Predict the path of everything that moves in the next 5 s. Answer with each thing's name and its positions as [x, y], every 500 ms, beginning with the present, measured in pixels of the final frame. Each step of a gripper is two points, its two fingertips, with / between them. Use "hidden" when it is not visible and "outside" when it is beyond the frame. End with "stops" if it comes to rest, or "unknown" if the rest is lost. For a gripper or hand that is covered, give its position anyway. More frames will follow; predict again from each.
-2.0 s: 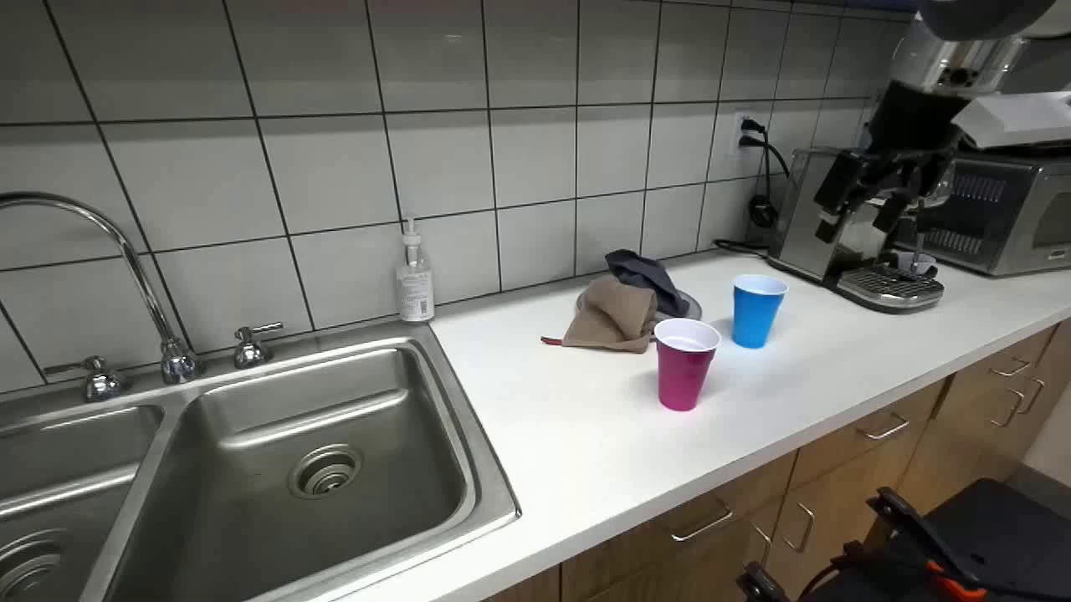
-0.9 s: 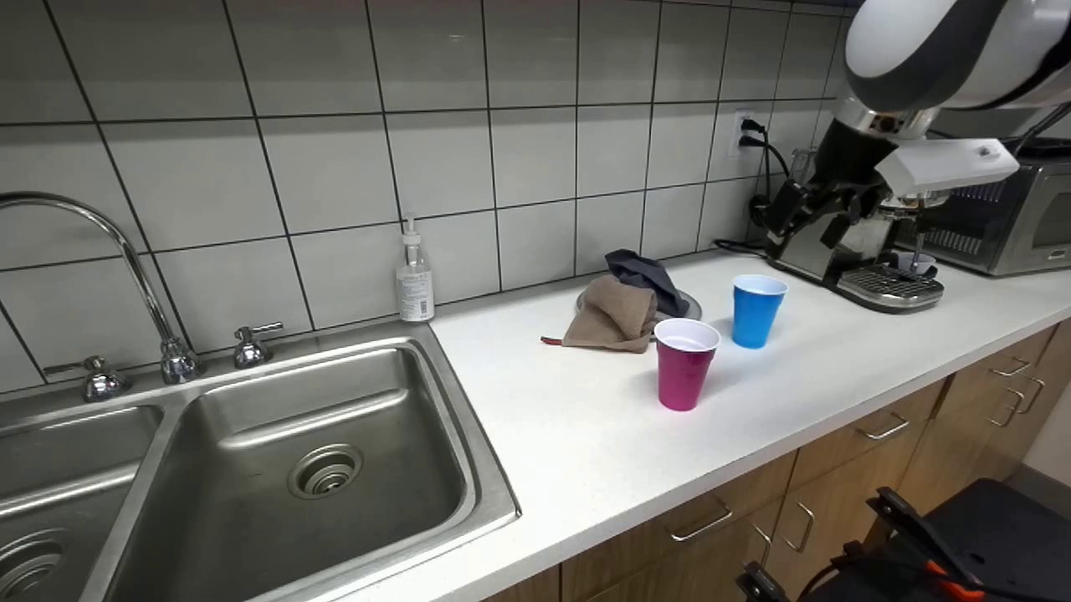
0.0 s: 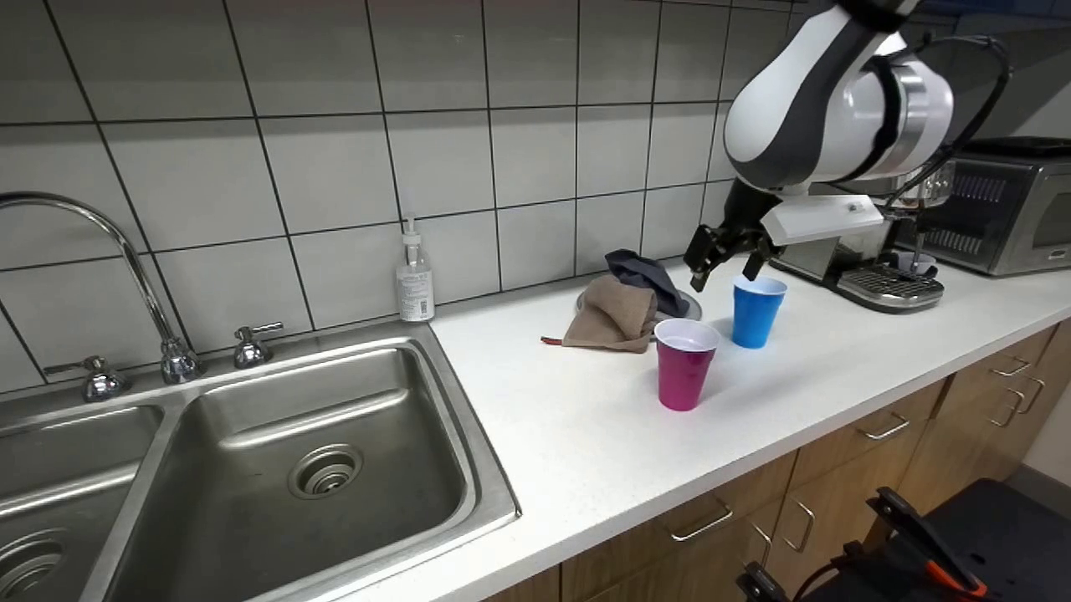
gripper: [744, 276]/[699, 289] [707, 283]/[663, 295] [682, 288]/[640, 299] [661, 289]/[620, 300] [646, 292]/[605, 302] [647, 291]/[606, 300] [651, 288]/[609, 298] [652, 291]/[609, 300] [652, 297]/[625, 302] [649, 301]/[647, 301] [645, 297]/[643, 297]

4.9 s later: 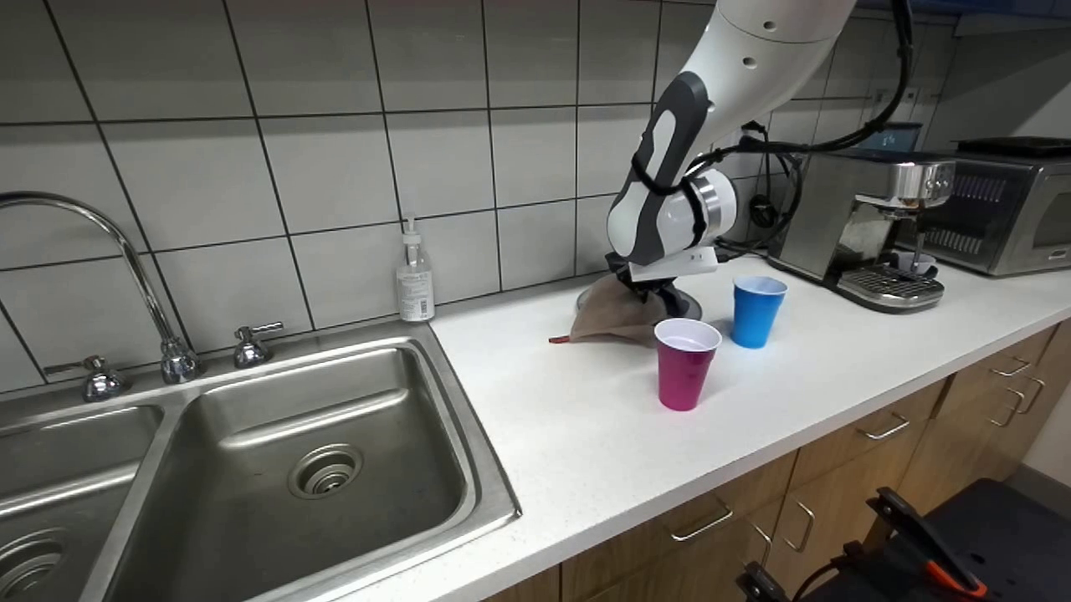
brown cloth: [618, 313] [621, 305] [622, 296] [617, 299] [612, 312] [595, 321] [576, 330] [556, 339] [554, 352] [556, 365] [557, 380]
gripper: [647, 300]/[645, 300] [643, 280]/[641, 280] [639, 264]/[636, 265] [632, 255]/[630, 256] [619, 257]/[617, 257] [598, 261]/[596, 262] [567, 268]/[565, 268] [558, 279]/[556, 279] [560, 302]/[557, 302] [561, 315]/[554, 318] [570, 304]/[539, 314]

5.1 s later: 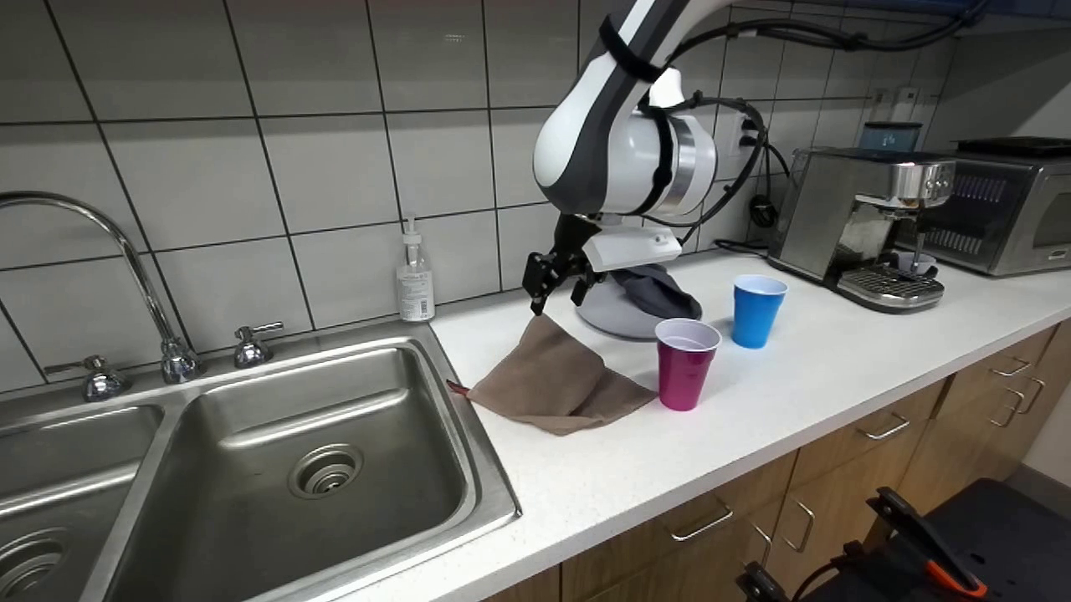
gripper: [572, 301]/[538, 312] [591, 280]/[549, 290] [613, 257]/[570, 265] [625, 243]/[580, 252] [626, 244]/[582, 253] [645, 229]/[603, 240] [665, 226]/[624, 238] [665, 225]/[623, 237] [665, 228]/[622, 239] [672, 237]/[629, 246] [680, 238]/[637, 246]

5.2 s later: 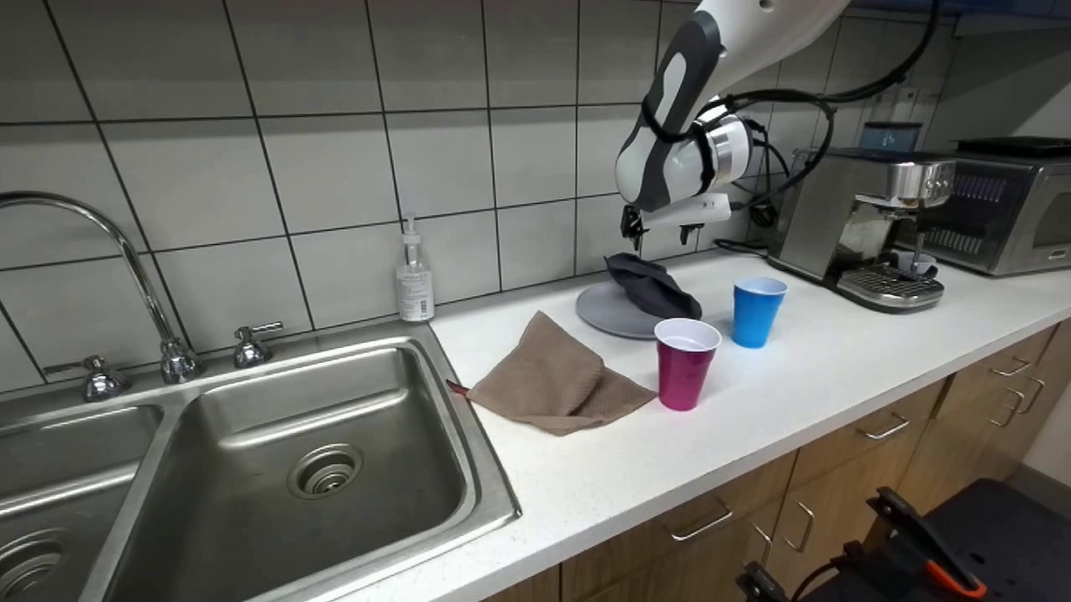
dark grey cloth: [653, 286] [653, 286] [653, 286] [653, 286] [653, 286] [653, 286] [651, 286] [650, 284] [648, 273] [656, 262] [676, 257]
gripper: [681, 241]/[638, 248] [680, 249]/[639, 256] [679, 257]/[639, 265] [677, 266]/[638, 274] [676, 272]/[637, 280] [676, 277]/[640, 286] [663, 282]/[649, 285] [655, 280]/[654, 281] [654, 261]/[652, 261] [666, 242]/[665, 242] [694, 234]/[692, 234]

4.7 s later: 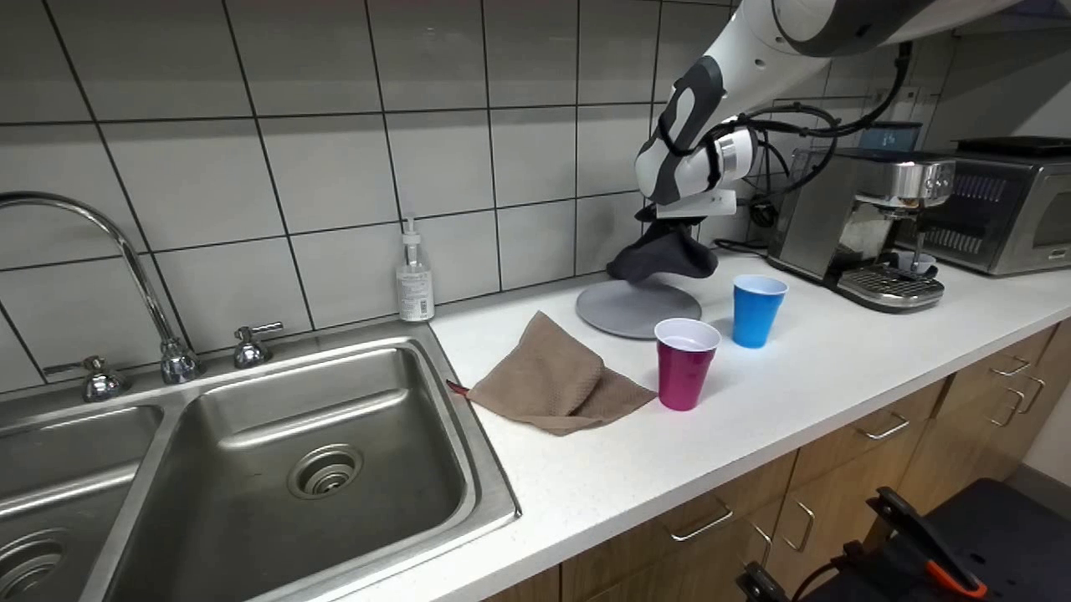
dark grey cloth: [664, 258] [686, 256] [705, 256] [717, 259] [723, 264] [727, 270] [728, 275] stops
gripper: [679, 236]/[678, 236] [704, 233]/[703, 234] [725, 234]/[723, 234] [742, 238]/[741, 238] [751, 243]/[750, 243] [752, 255]/[751, 255] [754, 263]/[751, 263] [763, 253]/[739, 254] [757, 237]/[717, 238] [741, 226]/[700, 226] [740, 225]/[697, 225]

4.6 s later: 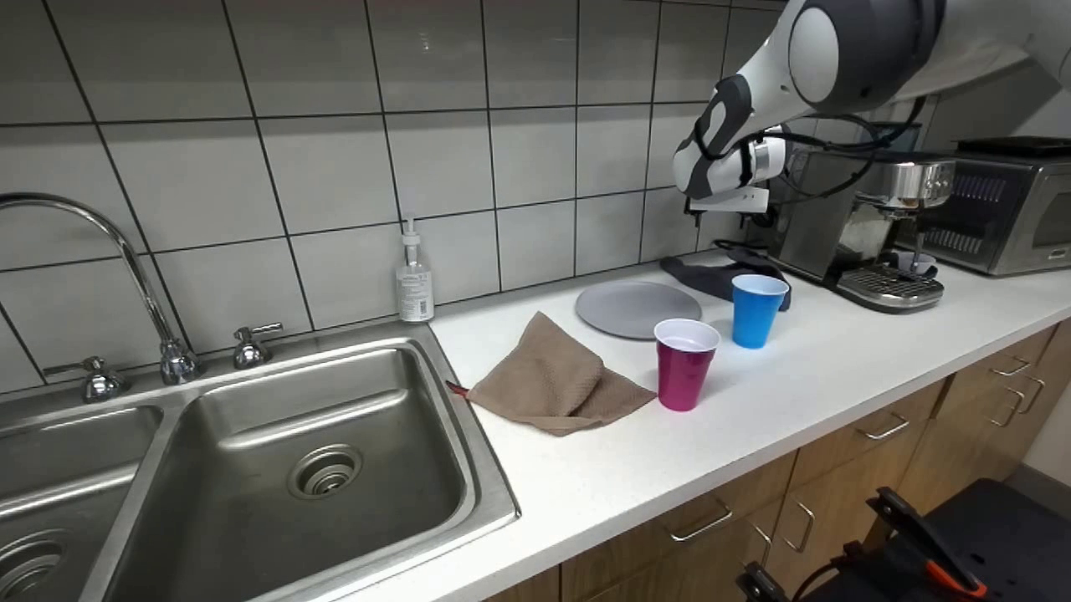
gripper: [740, 225]/[699, 225] [741, 227]/[698, 227] [748, 235]/[702, 235] [755, 245]/[705, 247] [765, 262]/[713, 264] [773, 273]/[720, 275] [772, 274]/[719, 276] [768, 281]/[715, 283] [769, 281]/[717, 281] [762, 286]/[711, 283] [760, 287]/[711, 282]

